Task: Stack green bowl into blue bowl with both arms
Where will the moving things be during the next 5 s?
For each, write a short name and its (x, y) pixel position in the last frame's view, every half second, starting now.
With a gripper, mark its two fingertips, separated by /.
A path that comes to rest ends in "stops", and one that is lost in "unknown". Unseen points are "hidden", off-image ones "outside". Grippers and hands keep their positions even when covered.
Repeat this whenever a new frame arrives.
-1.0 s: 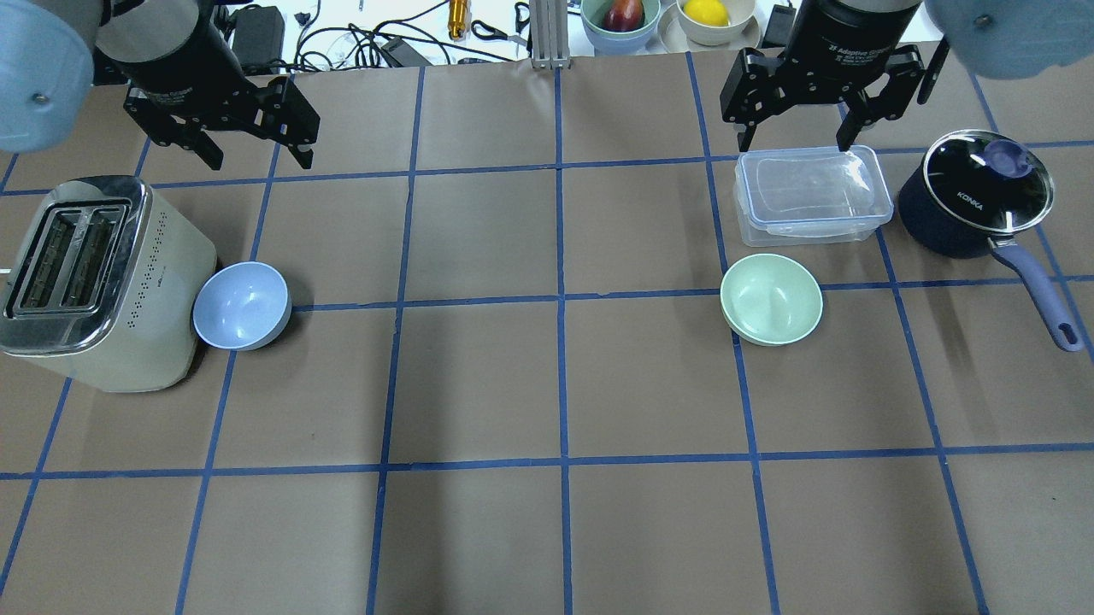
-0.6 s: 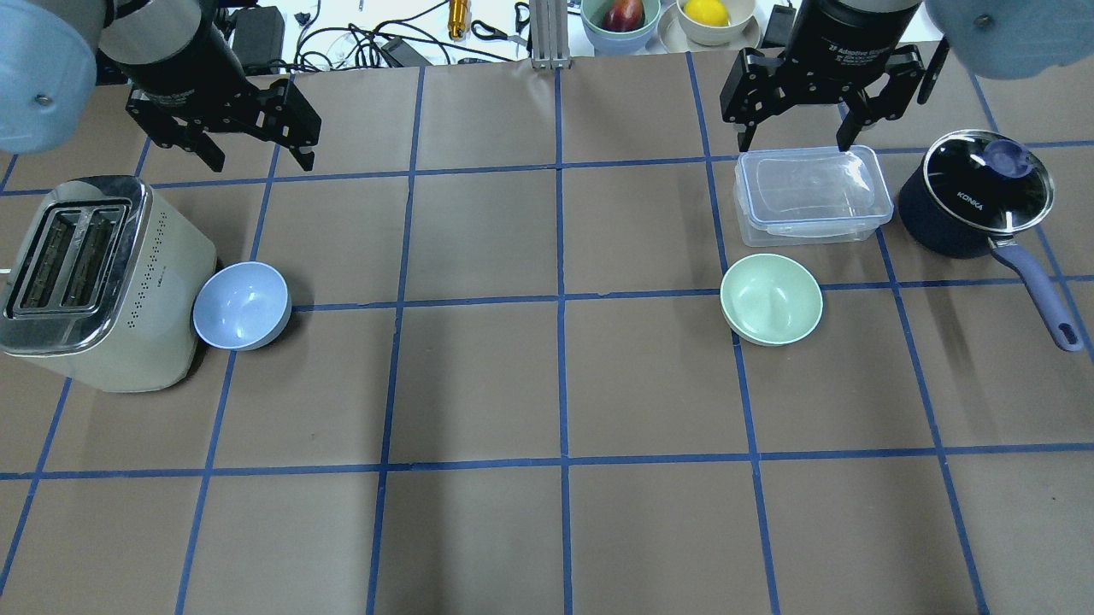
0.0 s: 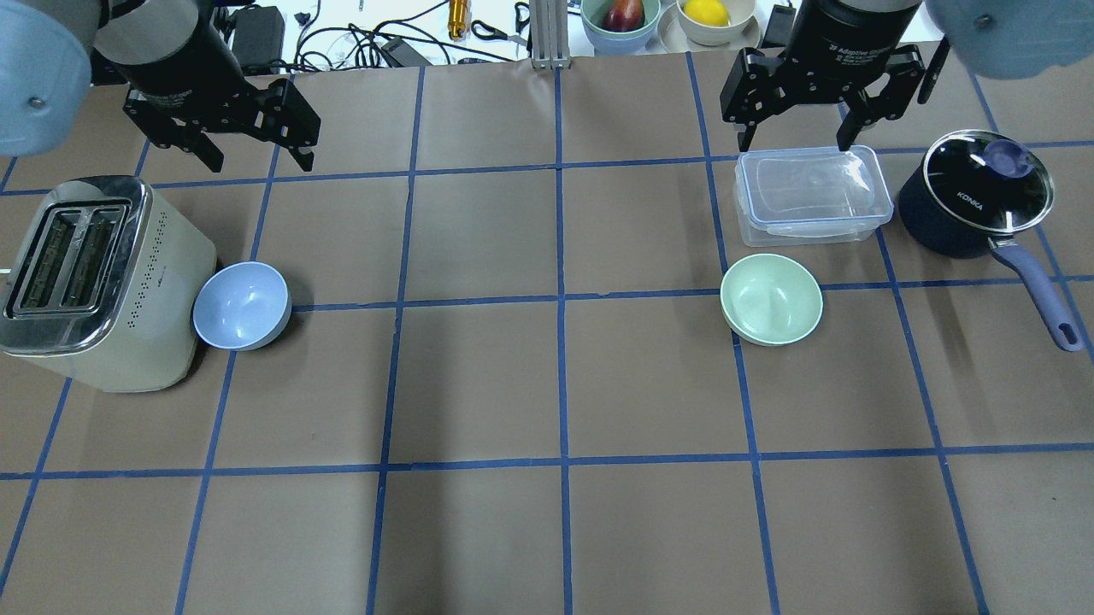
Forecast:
blue bowl: (241, 306) (241, 306) (241, 306) (241, 306) (241, 306) (241, 306) (240, 308) (236, 327) (247, 296) (356, 279) (502, 284)
robot's left gripper: (224, 166)/(307, 164) (225, 168)/(307, 167) (224, 169)/(307, 167) (225, 198)/(306, 197) (236, 273)/(305, 270) (261, 309)/(323, 305) (269, 322)/(326, 318) (283, 329)/(295, 328) (294, 289)/(297, 288) (405, 270)/(409, 269) (542, 259)/(546, 258)
robot's right gripper: (745, 145)/(836, 145) (745, 145)/(835, 146) (746, 145)/(836, 146) (745, 146)/(835, 146) (744, 146)/(834, 147) (744, 147)/(834, 148) (744, 147)/(834, 148) (748, 147)/(838, 148) (795, 179)/(879, 178) (822, 246)/(895, 248) (798, 292)/(859, 294)

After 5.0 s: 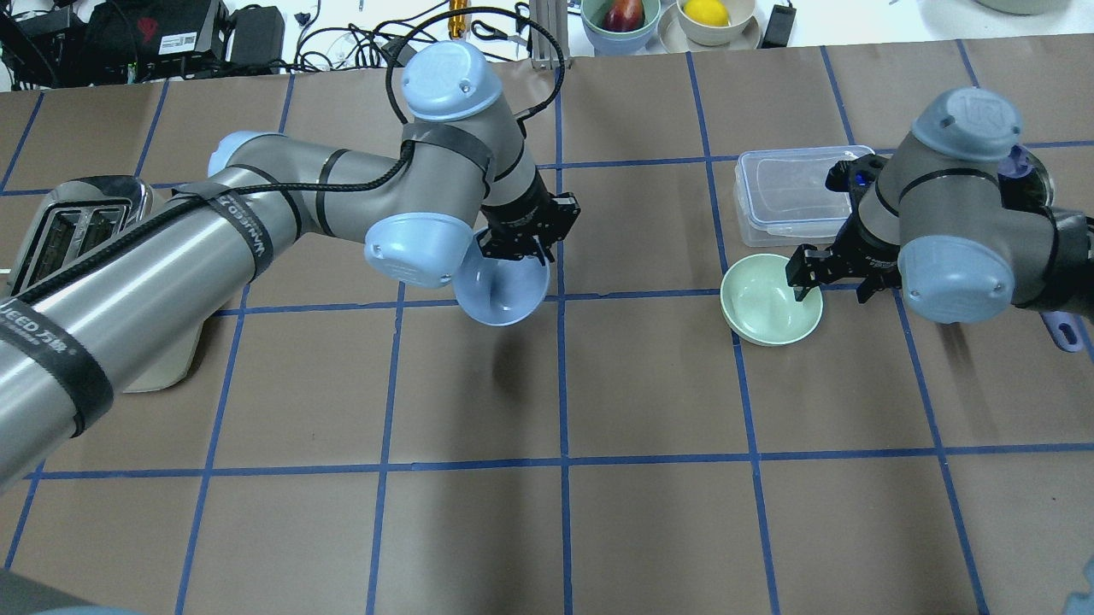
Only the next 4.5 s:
blue bowl: (501, 284) (539, 301) (558, 286) stops
green bowl: (771, 299) (771, 299) (774, 304) (761, 282) (699, 245) (601, 250) (577, 266) (563, 278) stops
robot's left gripper: (540, 259)/(543, 257) (580, 276)/(583, 274) (578, 268)/(604, 254) (451, 219)/(518, 206) (259, 180)/(338, 178) (222, 153)/(308, 148) (213, 149)/(302, 144) (212, 165)/(299, 158) (219, 168)/(305, 161) (222, 169)/(307, 162)
robot's right gripper: (798, 291)/(860, 294) (798, 308)/(836, 310) (814, 309)/(817, 309) (807, 292)/(810, 292) (743, 252)/(746, 252) (649, 259)/(652, 260) (609, 272)/(612, 272) (611, 280)/(617, 281) (601, 251)/(644, 256) (641, 199)/(701, 201)

